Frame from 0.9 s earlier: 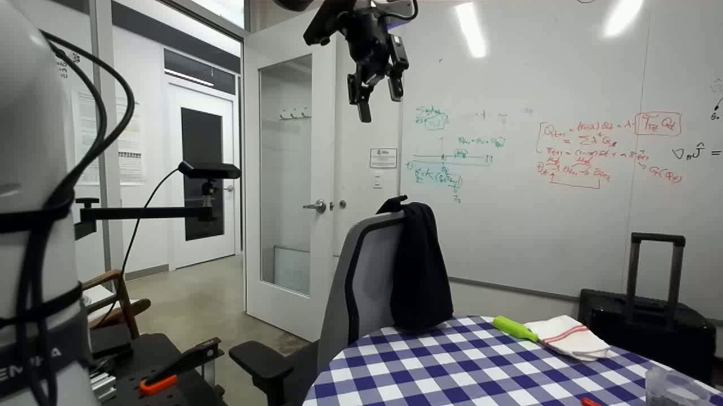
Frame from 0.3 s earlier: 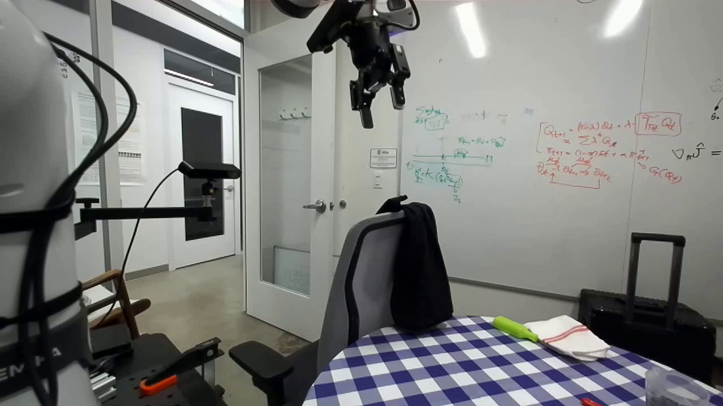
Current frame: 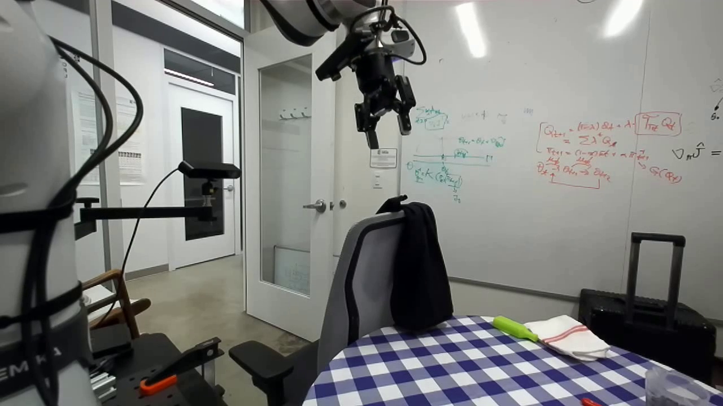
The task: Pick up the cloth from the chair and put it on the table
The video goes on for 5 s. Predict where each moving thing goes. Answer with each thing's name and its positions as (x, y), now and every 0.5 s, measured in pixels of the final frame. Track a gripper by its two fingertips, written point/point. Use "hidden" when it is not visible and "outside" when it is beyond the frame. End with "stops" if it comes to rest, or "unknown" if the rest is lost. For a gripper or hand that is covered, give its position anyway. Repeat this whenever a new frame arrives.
black cloth: (419, 268) (419, 268) (419, 268) (419, 268) (419, 268) (419, 268) (419, 268) (419, 268) (415, 265) (423, 257) (458, 245)
gripper: (407, 134)/(378, 148) (413, 161)/(382, 169) (417, 172)/(384, 175) (424, 177)/(391, 178) (427, 180)/(396, 180) (424, 192)/(394, 190) (417, 201)/(390, 199) (407, 206)/(395, 205) (411, 195)/(409, 196) (446, 161)/(444, 161) (488, 116)/(487, 117)

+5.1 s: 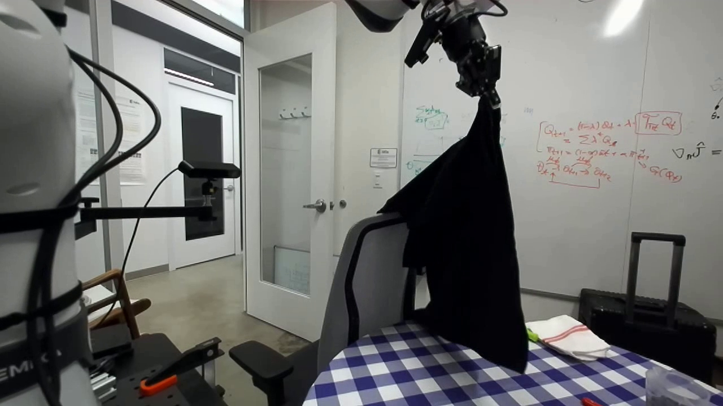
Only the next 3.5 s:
black cloth: (468, 241) (527, 274) (506, 255) (469, 260) (434, 286) (432, 317) (442, 337) (447, 344)
gripper: (497, 109)/(496, 110) (532, 85)/(531, 87) (531, 39)/(530, 41) (468, 39)/(466, 42) (432, 119)/(431, 120) (432, 174)/(431, 174) (449, 216)/(448, 217) (461, 230)/(456, 231)

